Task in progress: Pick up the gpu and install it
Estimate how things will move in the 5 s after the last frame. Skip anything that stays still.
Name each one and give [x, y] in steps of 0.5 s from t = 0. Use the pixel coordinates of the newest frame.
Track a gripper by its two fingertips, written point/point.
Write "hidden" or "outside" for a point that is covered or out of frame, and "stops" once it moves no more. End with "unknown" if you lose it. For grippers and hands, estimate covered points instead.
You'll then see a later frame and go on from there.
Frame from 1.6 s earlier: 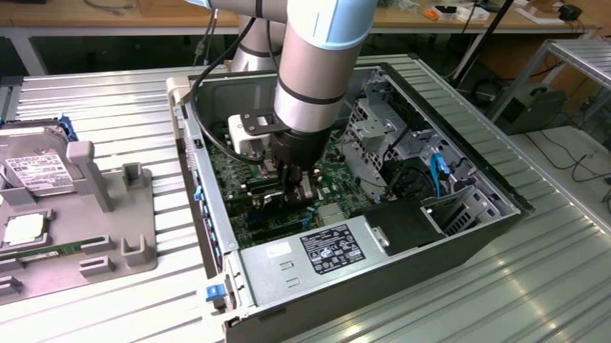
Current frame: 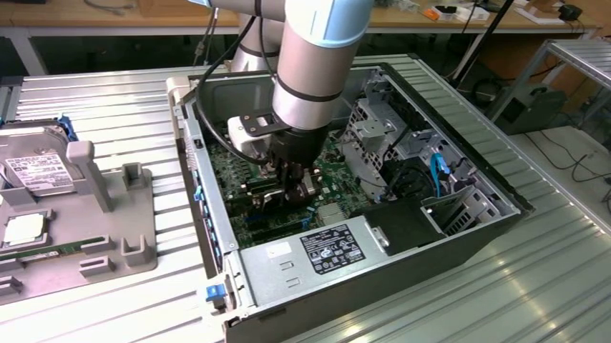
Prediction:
gripper: [280, 194]/[284, 202] [279, 194]/[284, 202] [279, 193]/[283, 201] [279, 193]/[283, 201] [277, 193]/[281, 201] [276, 194]/[280, 202] [273, 188]/[283, 206] [273, 182]/[285, 206] [274, 177]/[286, 200] [274, 174]/[287, 197] [277, 182]/[283, 191]

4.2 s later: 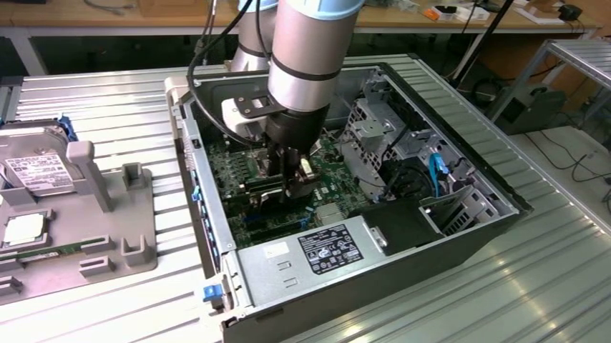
gripper: [274, 174]/[287, 198] [275, 177]/[285, 195] [280, 186]/[280, 187] [280, 186]/[280, 187] [280, 186]/[280, 187] [280, 186]/[280, 187] [280, 189]/[280, 189] [280, 188]/[280, 189] [281, 179]/[282, 179] [276, 177]/[277, 178] [265, 180]/[265, 180]

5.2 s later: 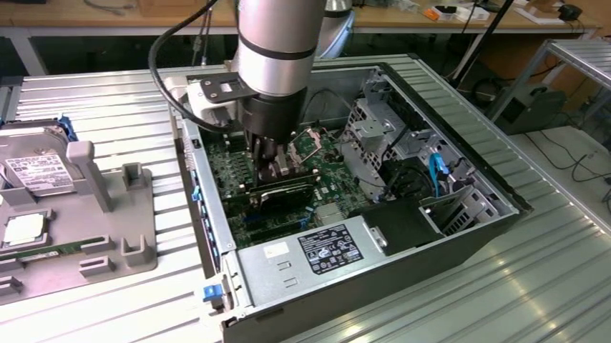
gripper: [260, 181]/[261, 181] [249, 183]/[250, 183] [242, 183]/[243, 183] [232, 185]/[232, 185] [228, 186]/[228, 186] [226, 186]/[226, 187] [226, 187]/[226, 187] stops

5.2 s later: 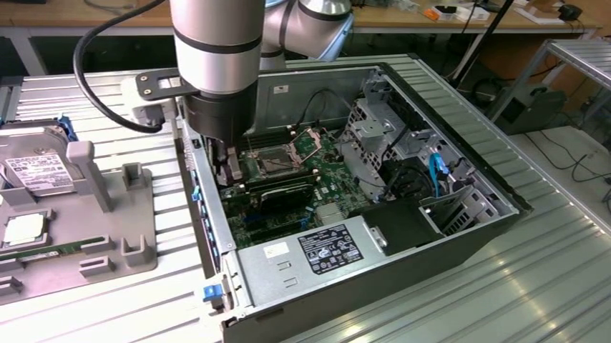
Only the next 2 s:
gripper: [221, 184]/[221, 185] [219, 185]/[219, 185] [218, 186]/[219, 187] [221, 186]/[221, 186] [233, 183]/[233, 183]

